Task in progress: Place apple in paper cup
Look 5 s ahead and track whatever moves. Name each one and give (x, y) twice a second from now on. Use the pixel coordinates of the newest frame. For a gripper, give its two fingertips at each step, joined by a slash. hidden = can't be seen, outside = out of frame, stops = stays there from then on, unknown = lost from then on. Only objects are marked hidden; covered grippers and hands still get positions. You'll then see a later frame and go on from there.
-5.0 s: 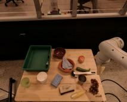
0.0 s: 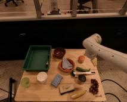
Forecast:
robot's right gripper: (95, 66)/(85, 57) (94, 65)/(84, 56) (93, 64)/(83, 56) (92, 64)/(82, 57) (91, 63)/(80, 57) (91, 63)/(79, 57) (90, 63)/(78, 57) (89, 63)/(78, 58) (88, 62)/(76, 58) (87, 62)/(76, 59) (86, 62)/(75, 59)

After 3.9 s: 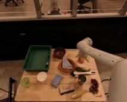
red apple: (81, 59) (81, 59) (81, 59) (81, 59) (81, 59) (81, 59) (80, 59) (79, 59) (77, 60) (75, 60) (73, 60)
robot's right gripper: (88, 62)/(77, 58) (87, 62)/(76, 59) (86, 62)/(75, 59) (88, 62)/(76, 58) (88, 62)/(78, 58) (85, 61)/(79, 58) (82, 60)/(81, 60) (81, 58)/(81, 58) (80, 57)/(79, 57) (78, 57)/(78, 57) (76, 58)/(75, 58)

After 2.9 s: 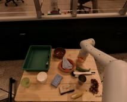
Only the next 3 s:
red apple: (81, 59) (79, 59) (77, 59) (75, 60) (74, 60) (72, 60) (70, 61)
robot's right gripper: (83, 60)/(81, 60) (82, 59)/(81, 59) (80, 57)/(79, 57) (79, 57)/(78, 57) (76, 58)/(76, 58) (74, 59)/(73, 58) (70, 60)/(69, 60)

